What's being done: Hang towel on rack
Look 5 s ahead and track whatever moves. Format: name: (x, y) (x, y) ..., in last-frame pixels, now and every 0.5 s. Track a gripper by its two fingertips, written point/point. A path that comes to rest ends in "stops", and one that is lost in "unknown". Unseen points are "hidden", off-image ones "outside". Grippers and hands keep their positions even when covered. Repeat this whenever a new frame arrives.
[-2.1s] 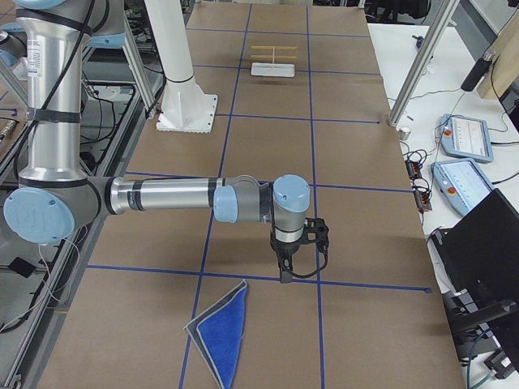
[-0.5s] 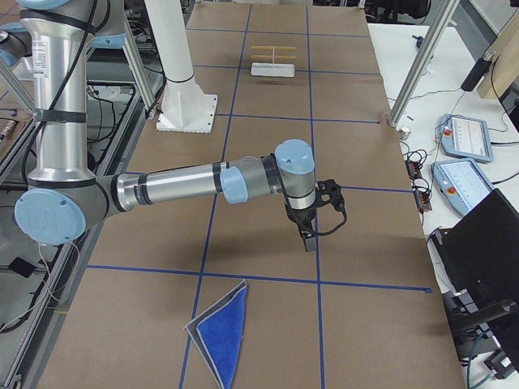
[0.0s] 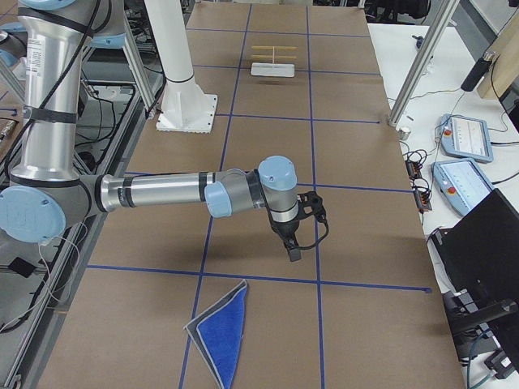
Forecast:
blue towel with grey edge: (221, 331) (221, 331) (221, 331) (221, 331) (221, 331) (221, 331) (223, 327) (228, 319) (242, 301) (276, 262) (300, 221)
robot's right gripper: (286, 233)/(296, 258) (254, 248)/(263, 272) (240, 268)/(249, 291) (239, 273)/(249, 295) (238, 278)/(249, 299) (237, 287)/(247, 307) (242, 293)/(246, 300) (246, 290)/(246, 291) (263, 264)/(264, 264) (302, 224)/(302, 224) (325, 183)/(326, 183)

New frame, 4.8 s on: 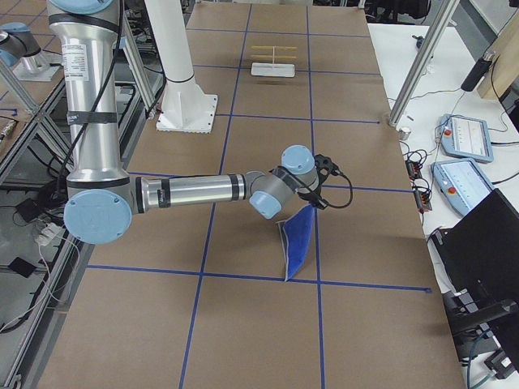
blue towel with grey edge: (297, 238) (305, 193) (313, 148) (309, 116) (299, 102) (295, 95) (293, 92) (292, 90) (292, 88) (294, 87) (295, 85)
robot's left gripper: outside outside outside (314, 26)/(320, 23) (307, 51)/(317, 47) (298, 61)/(310, 57) (297, 65)/(307, 61) (298, 66)/(305, 62) (301, 64)/(301, 63) (303, 61)/(303, 61) (304, 58)/(304, 58)
robot's right gripper: (316, 202)/(317, 203) (332, 150)/(332, 151) (330, 109)/(331, 110) (319, 84)/(320, 84) (305, 69)/(305, 69) (300, 64)/(301, 64) (300, 62)/(300, 62) (300, 60)/(300, 61) (299, 60)/(300, 60) (299, 59)/(304, 66) (308, 67)/(317, 83)

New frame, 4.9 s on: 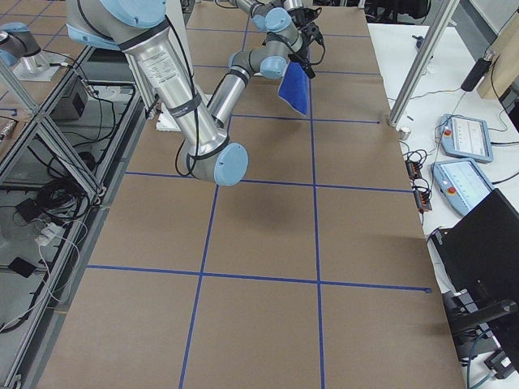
blue towel with grey edge: (295, 87) (294, 76) (293, 65) (293, 57) (296, 55) (298, 52) (297, 52) (295, 52) stops
robot's left gripper: (305, 58)/(305, 58) (299, 53)/(299, 53) (294, 46)/(294, 46) (294, 34)/(294, 34) (292, 33)/(292, 33) (300, 28)/(300, 28) (297, 29)/(297, 29) (294, 29)/(294, 29) (290, 30)/(290, 30) (286, 32)/(284, 32) (291, 30)/(284, 29)
robot's right gripper: (307, 65)/(316, 81) (320, 85)/(330, 102) (335, 117)/(348, 132) (340, 136)/(355, 151) (341, 137)/(357, 154) (347, 158)/(364, 176) (335, 198)/(352, 219) (327, 215)/(344, 238) (324, 222)/(340, 246) (315, 240)/(329, 266) (292, 265)/(302, 294)

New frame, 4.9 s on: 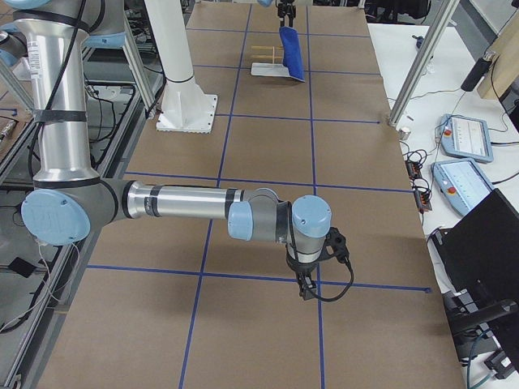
robot's left gripper: (290, 30)/(283, 30) (299, 25)/(292, 27) (309, 3)/(303, 10) outside outside stops
robot's right gripper: (294, 263)/(305, 292) (278, 276)/(285, 306) (276, 278)/(283, 309) (275, 279)/(282, 310) (273, 280)/(280, 312) (268, 283)/(274, 314) (263, 284)/(268, 315) (265, 280)/(270, 311) stops

